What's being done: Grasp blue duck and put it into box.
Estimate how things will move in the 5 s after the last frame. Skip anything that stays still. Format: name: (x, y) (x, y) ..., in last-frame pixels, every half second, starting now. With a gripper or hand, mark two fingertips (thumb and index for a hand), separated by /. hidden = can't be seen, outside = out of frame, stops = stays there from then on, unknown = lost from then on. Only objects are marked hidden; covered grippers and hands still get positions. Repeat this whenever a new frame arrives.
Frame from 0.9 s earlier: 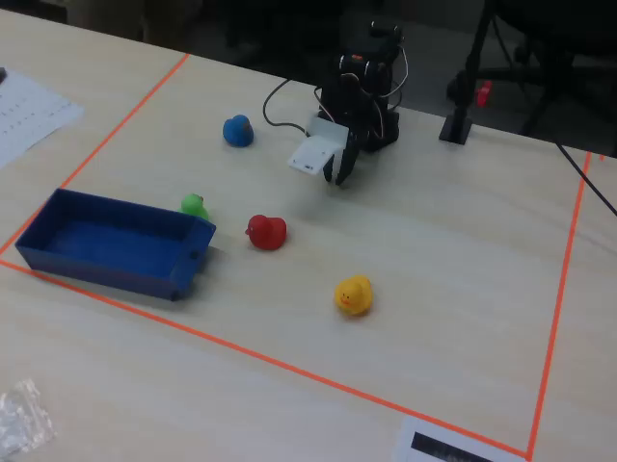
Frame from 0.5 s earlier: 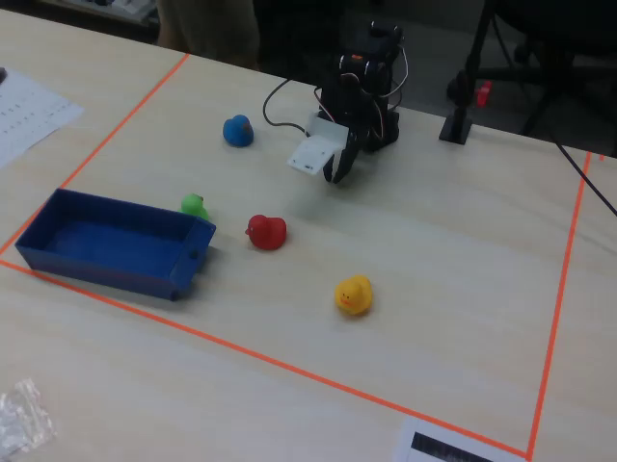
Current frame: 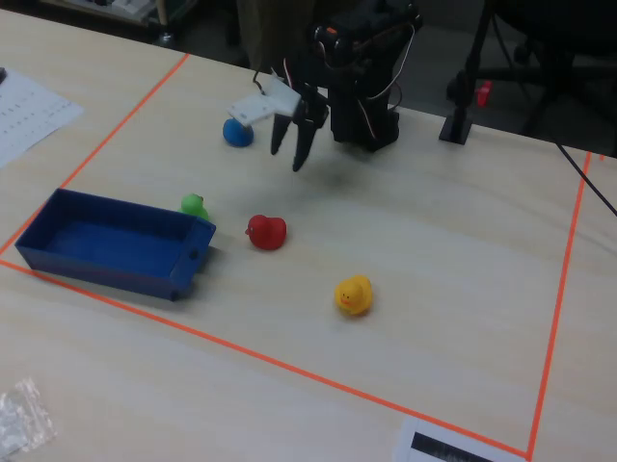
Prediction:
blue rubber duck: (238, 131) (238, 131) (238, 131) (238, 131) (238, 131) (238, 131) (238, 131) (239, 134) (232, 126) (187, 121) (124, 161)
person's hand: outside outside outside outside outside outside (253, 23)/(259, 38) (221, 15)/(232, 30) (174, 13)/(184, 25) (156, 16)/(166, 28) (154, 18)/(164, 32)
gripper: (276, 161)/(292, 175) (174, 95)/(175, 119) (170, 86)/(167, 113) (196, 95)/(196, 123) (214, 112)/(216, 139) (223, 118)/(227, 147) (229, 122)/(234, 150) (239, 129)/(244, 157) (233, 129)/(233, 137) (180, 112)/(179, 116) (119, 170)/(119, 173)

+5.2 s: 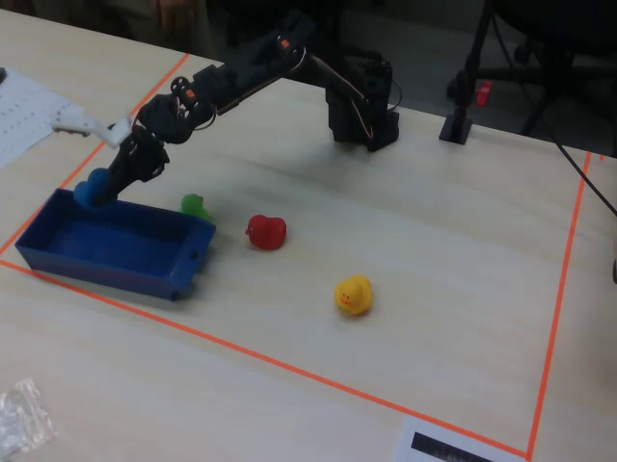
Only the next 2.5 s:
blue rubber duck: (94, 189) (93, 242) stops
person's hand: (157, 19)/(168, 34) (173, 18)/(181, 34) (169, 21)/(179, 37) (165, 21)/(178, 38) (144, 27)/(156, 44) (123, 33)/(133, 50)
gripper: (92, 199)/(92, 202) (82, 220)/(83, 237) (142, 168)/(143, 171) (305, 181)/(305, 181) (336, 185)/(336, 185) (335, 185)/(337, 186)

